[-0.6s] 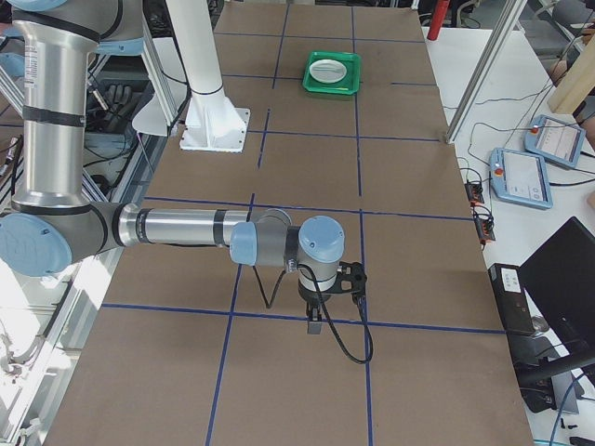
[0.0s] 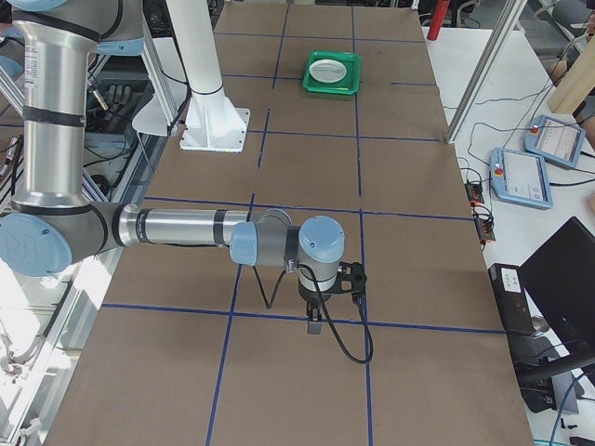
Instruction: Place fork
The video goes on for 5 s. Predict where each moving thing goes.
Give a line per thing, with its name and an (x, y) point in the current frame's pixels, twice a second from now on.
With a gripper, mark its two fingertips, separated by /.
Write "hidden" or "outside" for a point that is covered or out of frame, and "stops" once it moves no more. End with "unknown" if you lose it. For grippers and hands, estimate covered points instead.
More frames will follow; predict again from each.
small pale plastic fork: (326, 69) (326, 69) (326, 69) (326, 69) (326, 69) (327, 69) (327, 70) (328, 66) (331, 60) (333, 54) (333, 53)
right gripper: outside outside outside (331, 52)/(331, 50) (326, 68)/(326, 65) (327, 69)/(327, 67) (328, 71)/(328, 69) (329, 68)/(329, 66) (332, 61)/(332, 60) (334, 55)/(334, 54) (334, 54)/(334, 53)

